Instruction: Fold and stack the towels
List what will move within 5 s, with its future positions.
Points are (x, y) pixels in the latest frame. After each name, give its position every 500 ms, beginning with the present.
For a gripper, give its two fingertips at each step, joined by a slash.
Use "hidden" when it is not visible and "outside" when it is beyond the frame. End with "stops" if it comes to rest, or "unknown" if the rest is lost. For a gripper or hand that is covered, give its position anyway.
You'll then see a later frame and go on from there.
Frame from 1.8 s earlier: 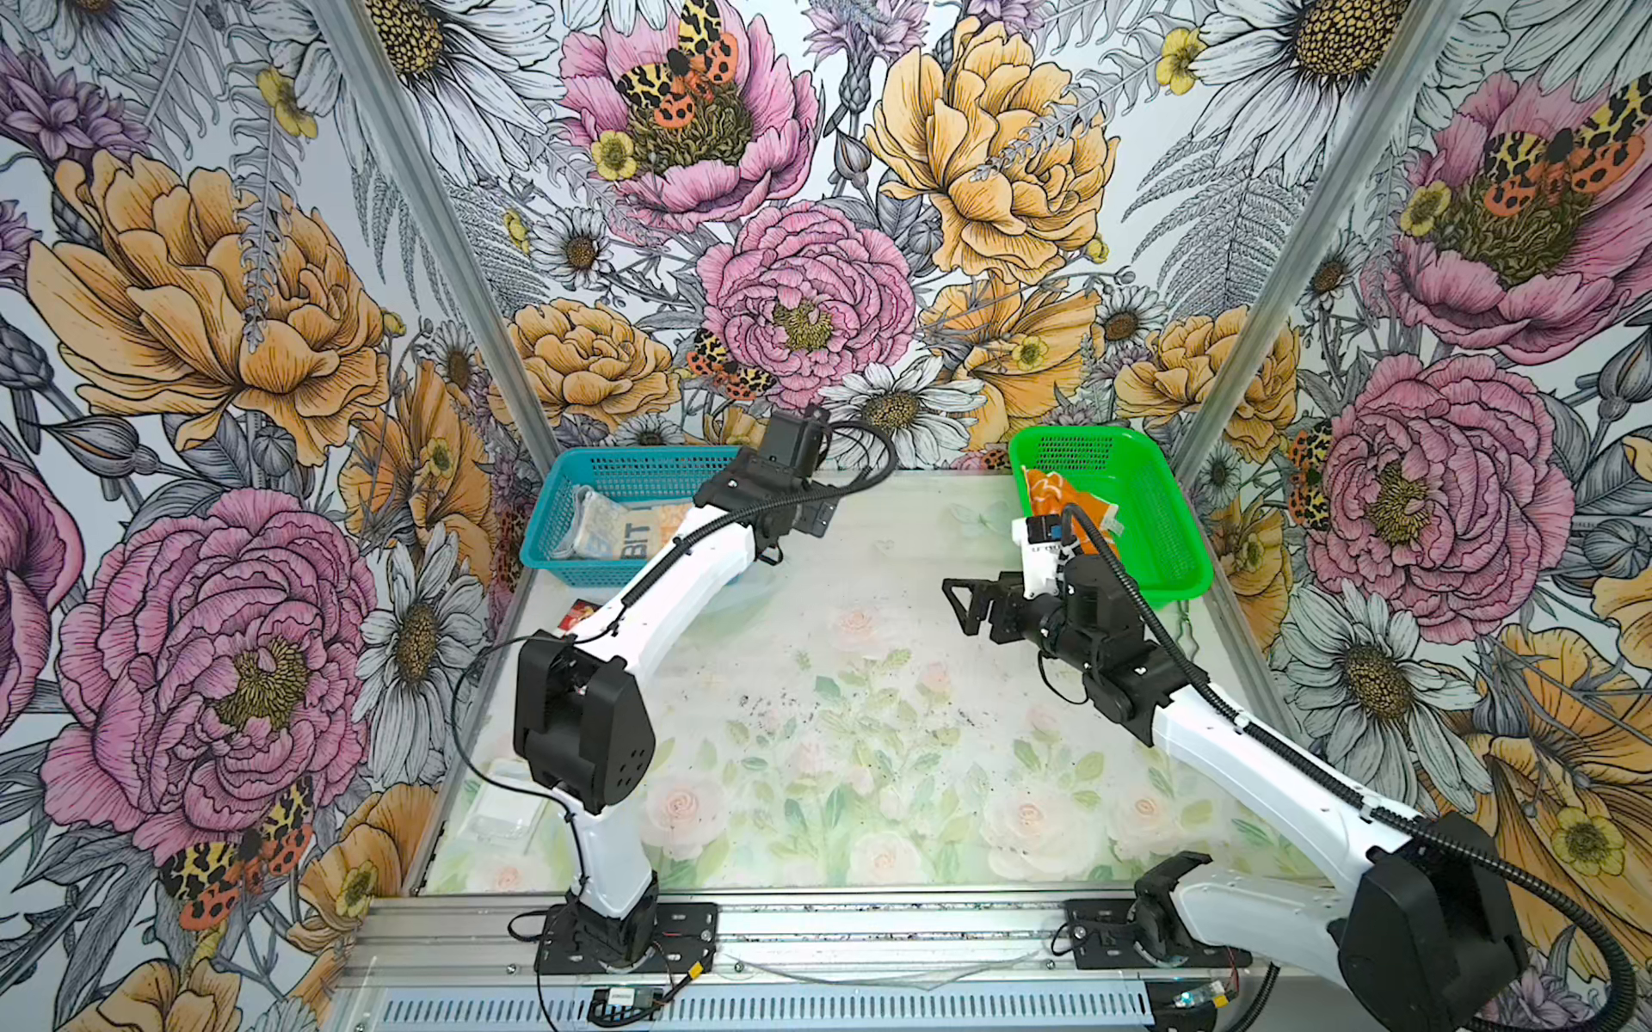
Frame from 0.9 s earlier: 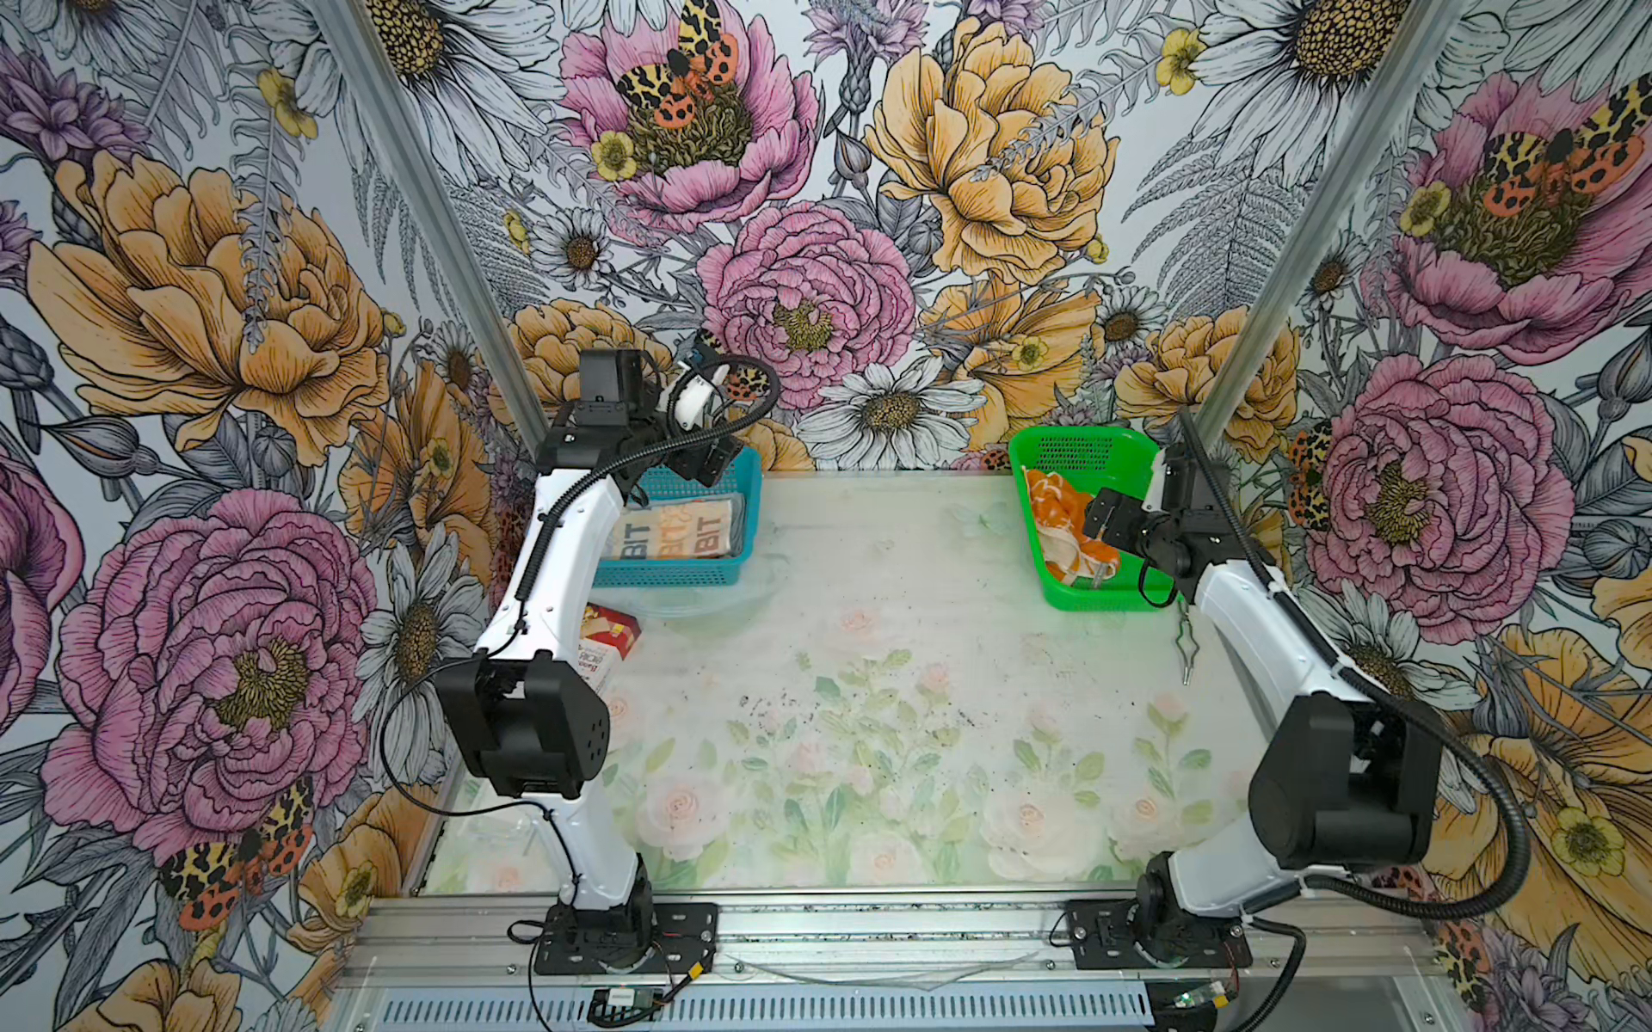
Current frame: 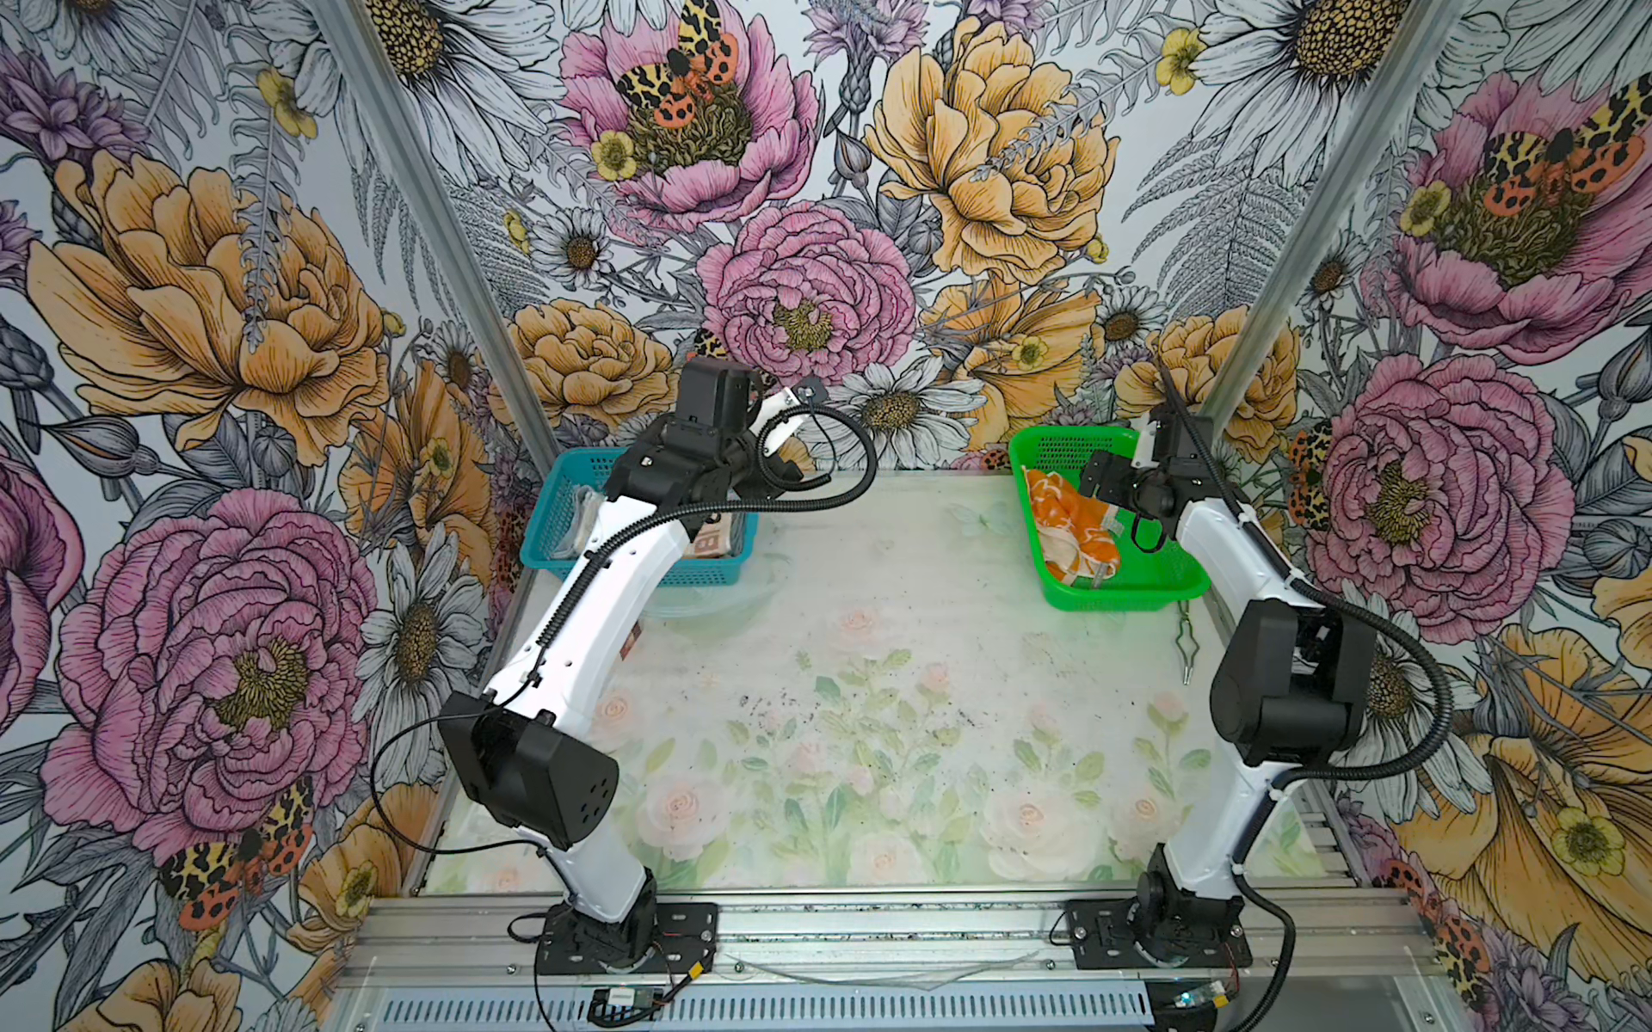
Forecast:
orange and white lion-print towel: (1071, 526) (1071, 526) (1071, 526) (1072, 526) (1073, 526) (1073, 523) (990, 469) (964, 582) (971, 650) stops
left gripper: (816, 472)/(795, 482) (826, 413)/(810, 426) (831, 418)/(816, 431) (851, 478)/(835, 495) (871, 539)/(853, 559) (884, 587)/(865, 610) (841, 593)/(826, 617) (840, 645)/(829, 678) (874, 673)/(865, 698) (907, 678)/(899, 688) (916, 694)/(908, 702)
right gripper: (1087, 467)/(1082, 493) (1064, 482)/(1064, 508) (1058, 485)/(1058, 511) (1054, 490)/(1056, 513) (1049, 494)/(1055, 515) (1048, 488)/(1053, 503) (1001, 432)/(1005, 443) (976, 615)/(983, 627) (996, 731)/(1006, 746) (1022, 748)/(1035, 766) (1022, 748)/(1035, 766)

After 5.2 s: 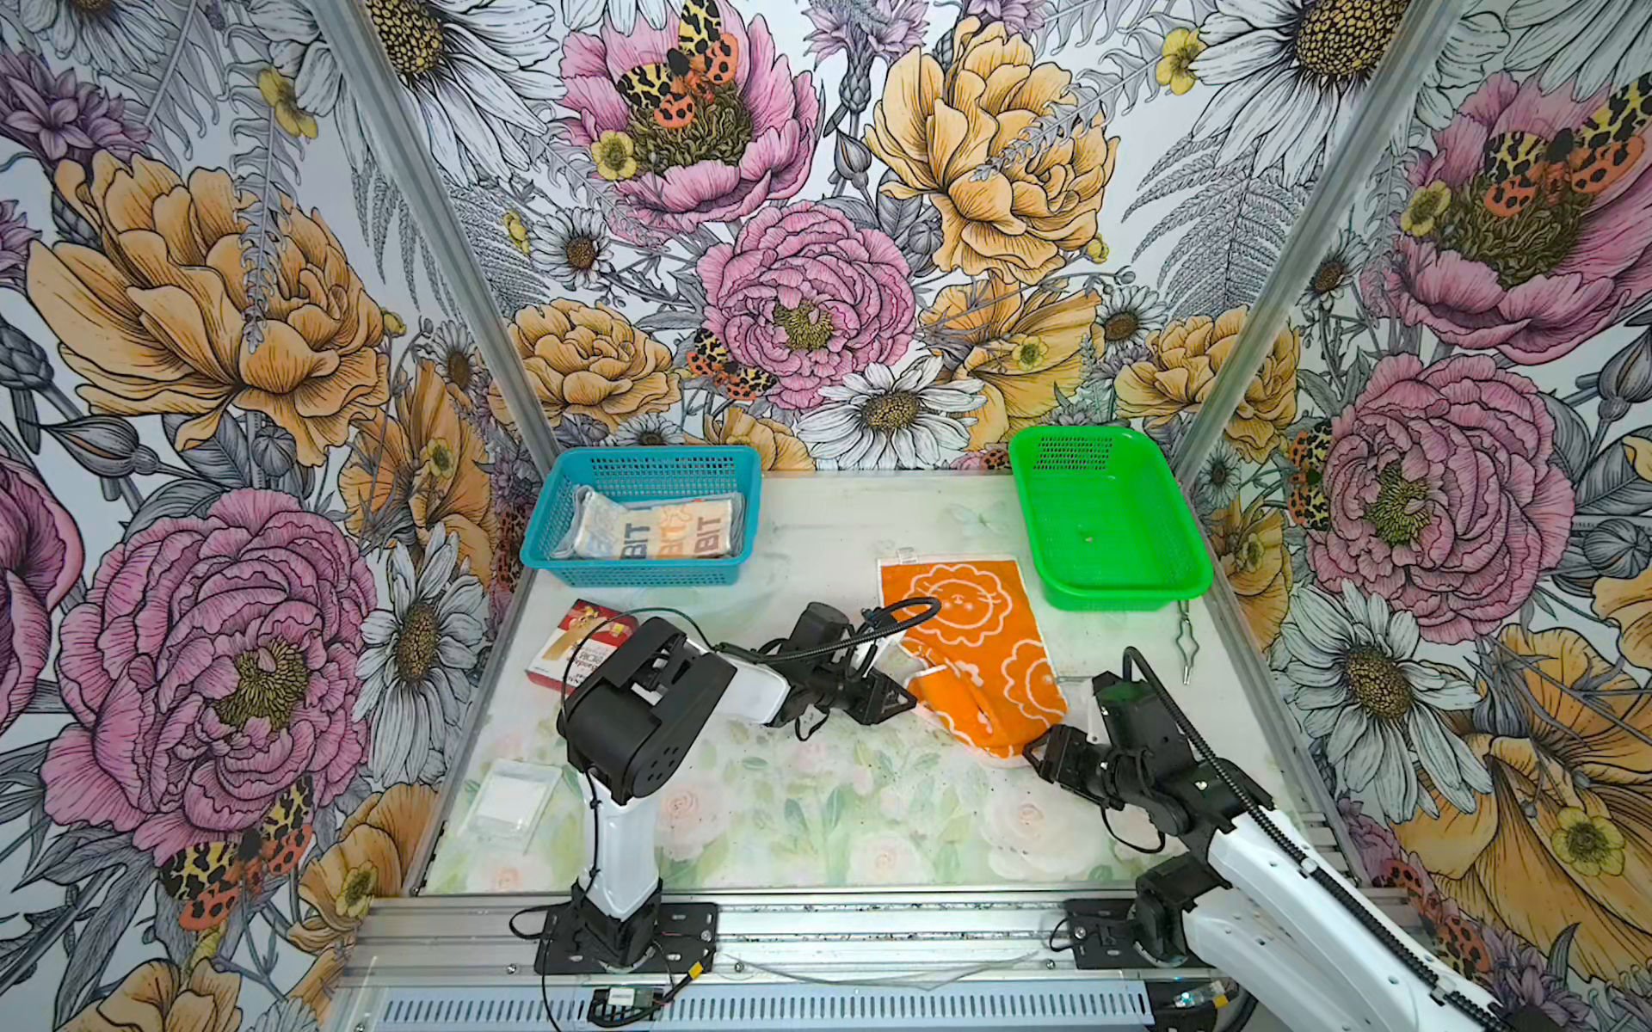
orange and white lion-print towel: (971, 650) (965, 651) (952, 652) (946, 653) (943, 653) (937, 644) (909, 599) (882, 593) (891, 539) (900, 429) (880, 550)
left gripper: (919, 699)/(911, 707) (894, 691)/(889, 700) (851, 689)/(848, 701) (834, 689)/(831, 702) (832, 692)/(830, 705) (833, 668)/(830, 680) (835, 549)/(832, 557) (819, 466)/(816, 477) (822, 391)/(819, 401) (824, 389)/(821, 399) (812, 605)/(810, 613)
right gripper: (1022, 748)/(1035, 766) (1009, 746)/(1021, 764) (976, 740)/(987, 758) (957, 739)/(969, 757) (949, 748)/(959, 762) (954, 724)/(959, 735) (973, 580)/(978, 590) (1014, 489)/(1017, 499) (973, 413)/(978, 424) (978, 413)/(983, 423) (961, 608)/(967, 617)

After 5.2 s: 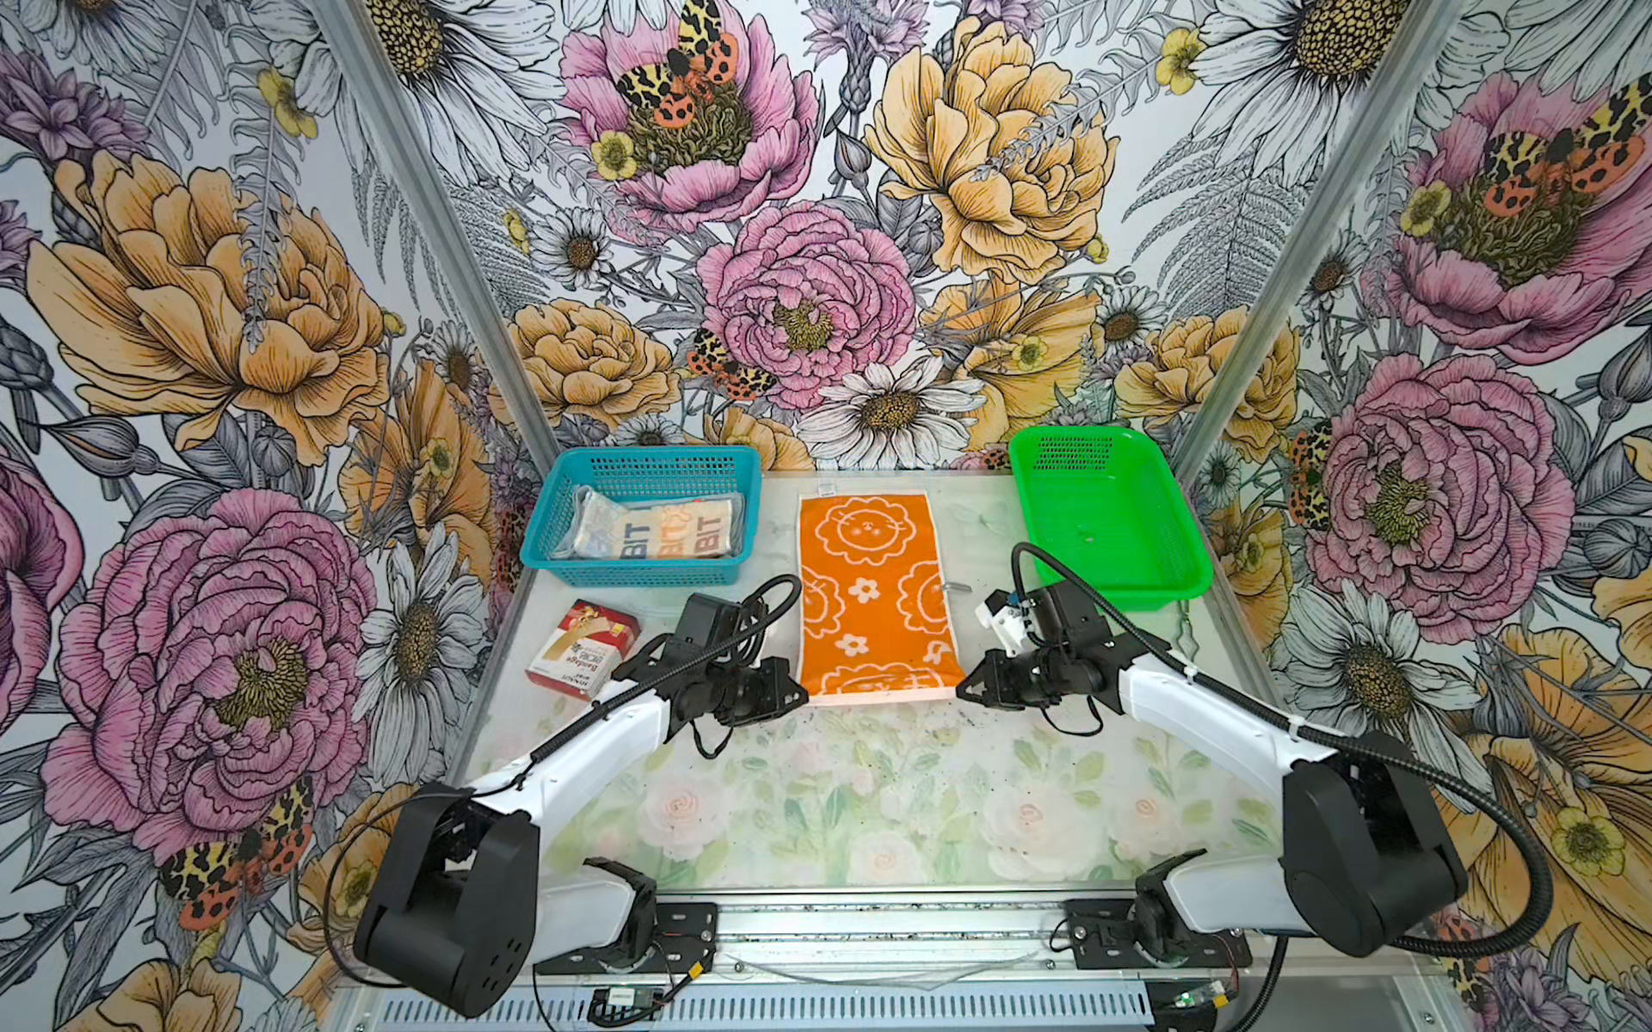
orange and white lion-print towel: (872, 599) (888, 645) (891, 671) (880, 694) (875, 699) (874, 701) (869, 711) stops
left gripper: (808, 691)/(805, 699) (816, 748)/(813, 756) (818, 779)/(816, 787) (792, 805)/(787, 818) (787, 802)/(780, 823) (774, 732)/(769, 758) (779, 697)/(773, 724) (811, 631)/(803, 653) (828, 555)/(818, 571) (833, 546)/(820, 559) (838, 547)/(825, 559)
right gripper: (955, 686)/(960, 694) (973, 753)/(978, 761) (981, 784)/(986, 792) (1001, 810)/(1012, 826) (994, 802)/(1007, 820) (935, 820)/(944, 840) (933, 841)/(939, 859) (958, 755)/(968, 775) (958, 585)/(969, 601) (953, 564)/(966, 577) (945, 566)/(960, 578)

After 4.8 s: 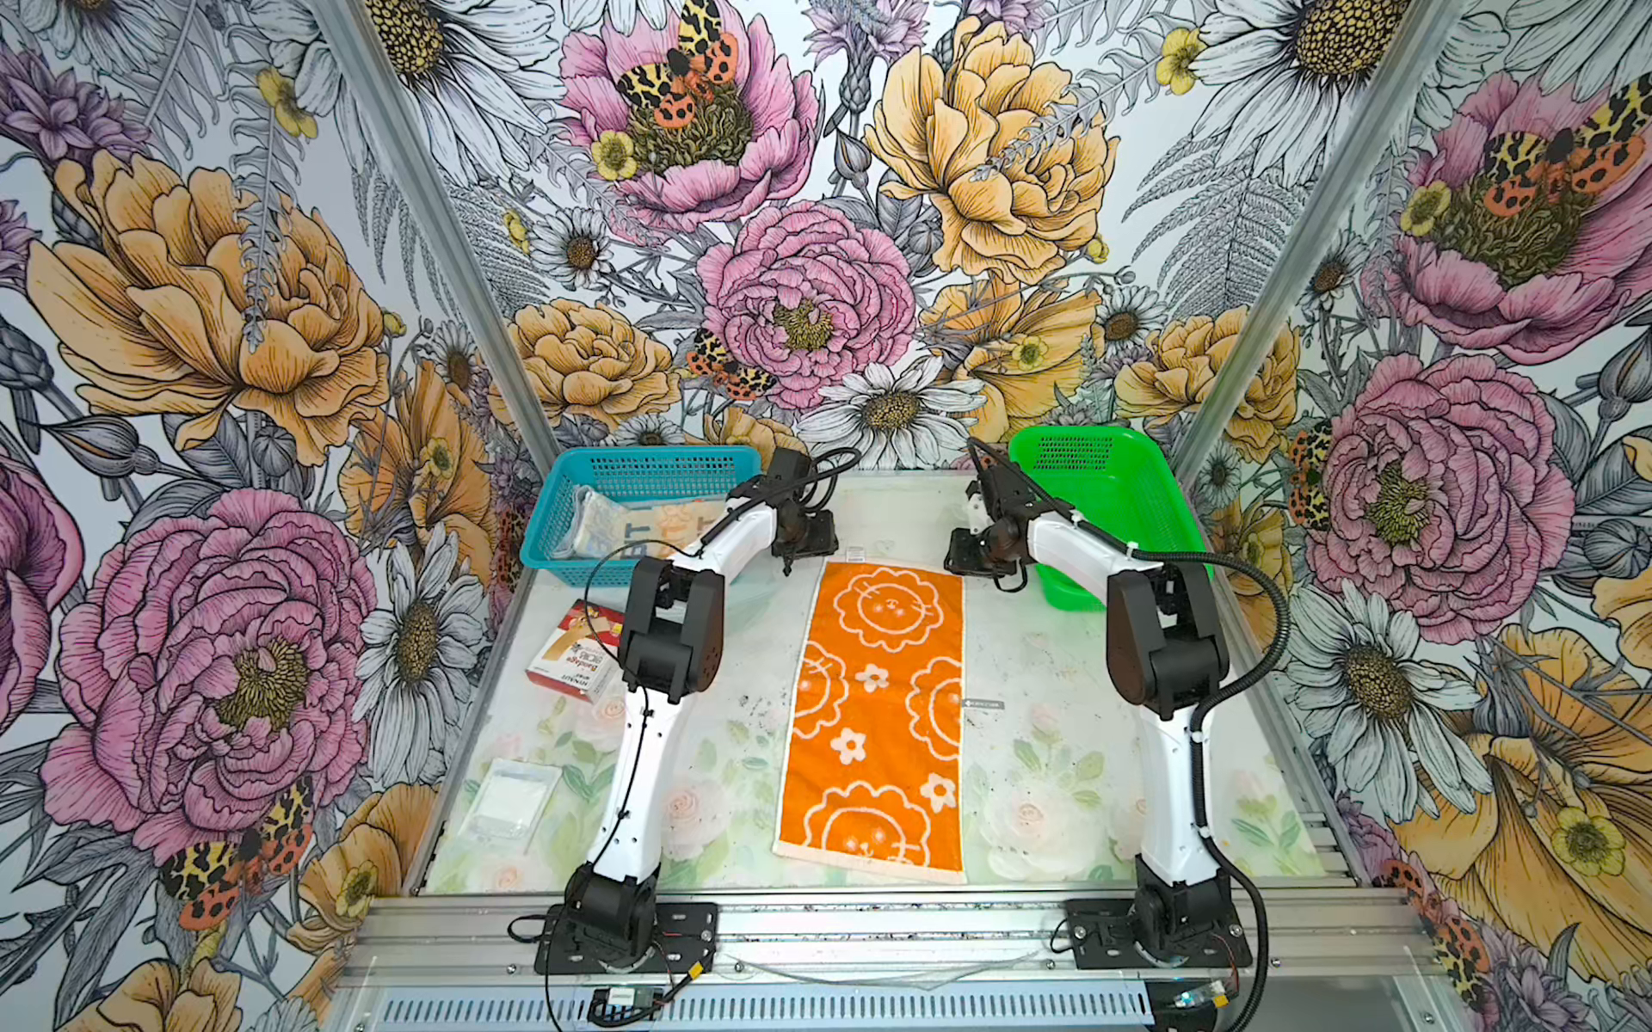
orange and white lion-print towel: (875, 717) (875, 717) (875, 717) (875, 717) (875, 717) (875, 715) (870, 695) (865, 671) (860, 658) (860, 674) (860, 682)
left gripper: (836, 544)/(823, 557) (842, 550)/(827, 561) (844, 553)/(829, 562) (844, 554)/(829, 562) (842, 555)/(829, 562) (837, 553)/(829, 560) (823, 545)/(815, 553) (807, 536)/(799, 544) (792, 547)/(785, 555) (785, 624)/(781, 634) (781, 672)/(779, 681)
right gripper: (945, 562)/(960, 575) (945, 572)/(960, 583) (947, 574)/(962, 584) (952, 571)/(965, 581) (955, 570)/(965, 578) (955, 566)/(963, 574) (950, 563)/(957, 572) (945, 562)/(951, 571) (937, 575)/(942, 586) (937, 640)/(942, 650) (936, 680)/(941, 690)

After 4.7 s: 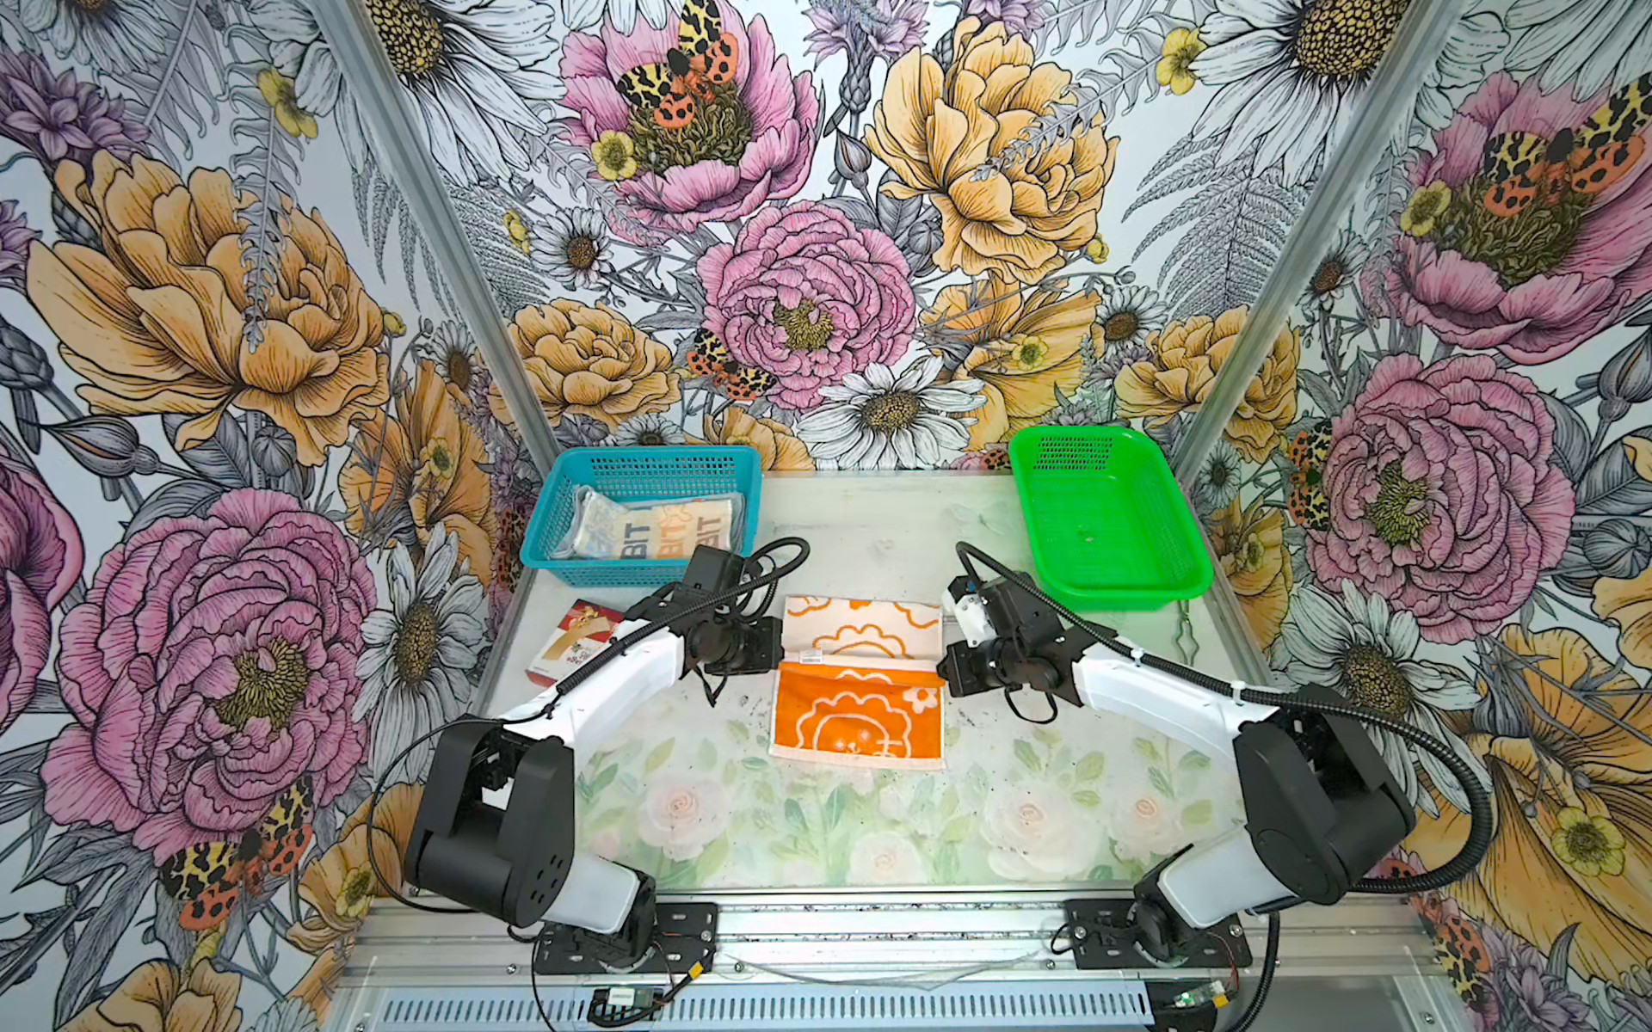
left gripper: (782, 655)/(780, 666) (781, 683)/(778, 692) (779, 706)/(776, 716) (777, 702)/(769, 722) (789, 696)/(779, 718) (794, 720)/(782, 740) (794, 740)/(782, 759) (790, 738)/(780, 756) (784, 737)/(775, 753) stops
right gripper: (937, 666)/(942, 676) (936, 689)/(941, 699) (936, 711)/(942, 723) (950, 722)/(963, 743) (925, 706)/(940, 729) (922, 726)/(937, 748) (926, 749)/(941, 768) stops

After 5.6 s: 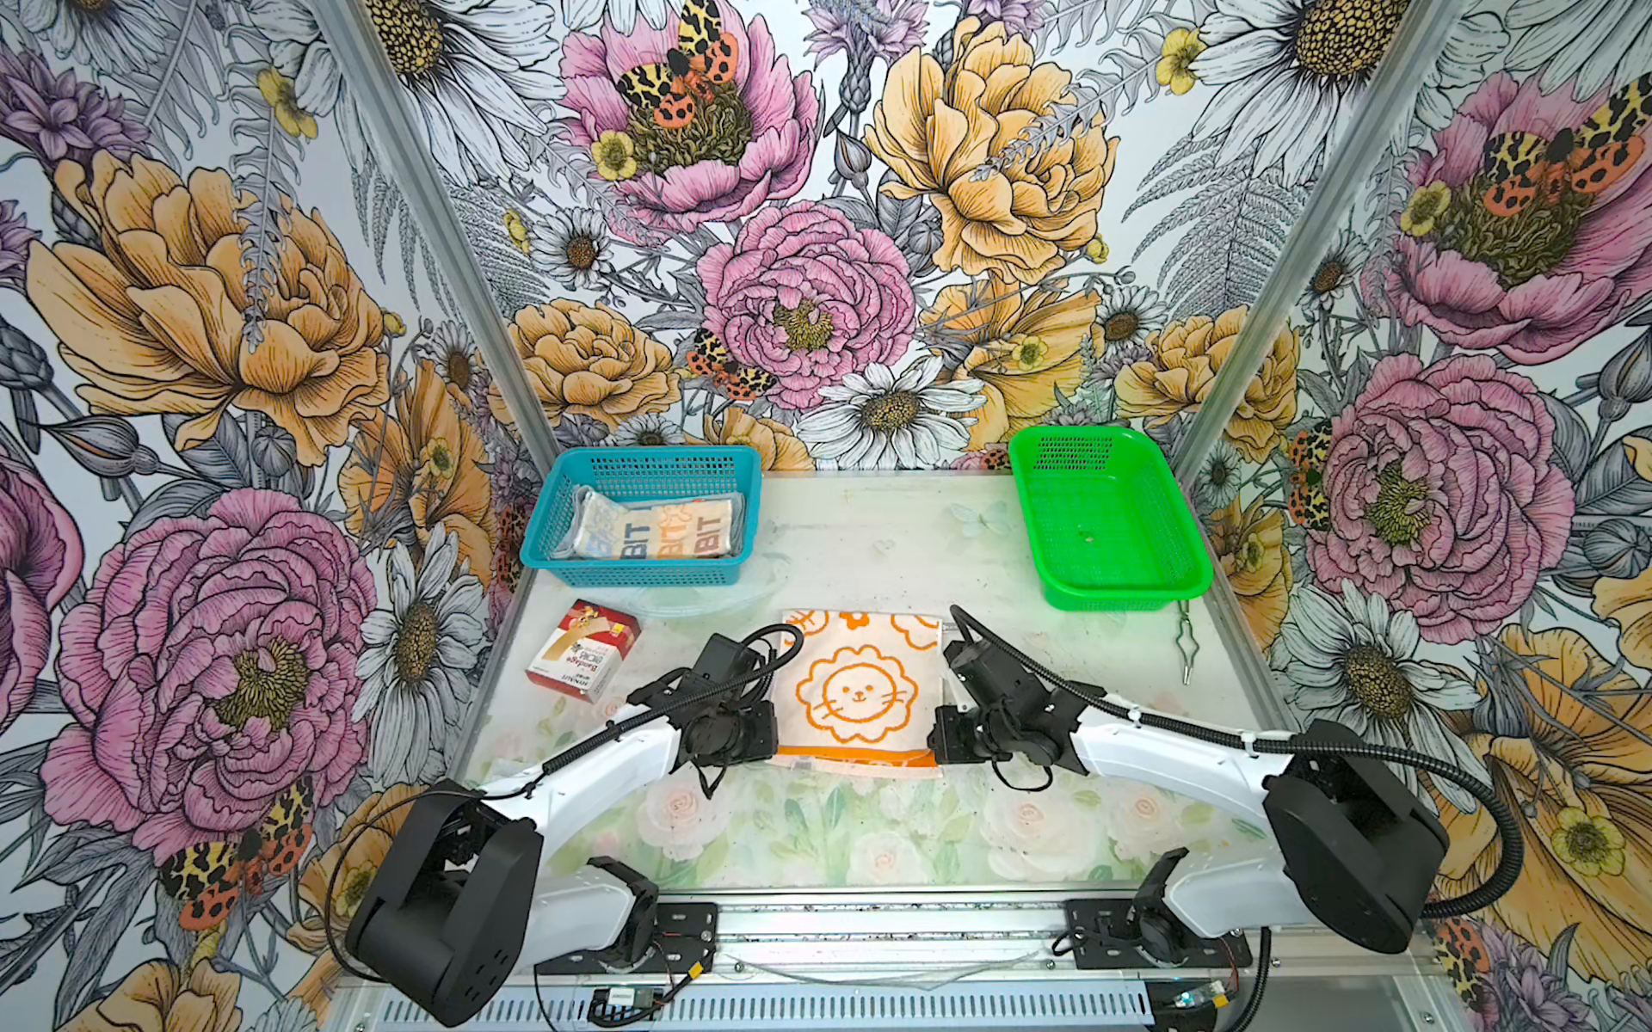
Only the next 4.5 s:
orange and white lion-print towel: (857, 689) (858, 693) (859, 697) (860, 702) (861, 708) (862, 715) stops
left gripper: (777, 743)/(772, 753) (776, 745)/(771, 755) (775, 746)/(770, 757) (774, 748)/(769, 759) (773, 760)/(768, 773) (772, 771)/(767, 787) (789, 765)/(779, 783) (792, 764)/(782, 782) (786, 770)/(779, 783) (788, 782)/(783, 792)
right gripper: (929, 743)/(937, 761) (931, 753)/(939, 770) (933, 762)/(940, 778) (934, 771)/(942, 787) (941, 784)/(951, 801) (947, 797)/(960, 815) (944, 794)/(959, 814) (939, 790)/(954, 813) stops

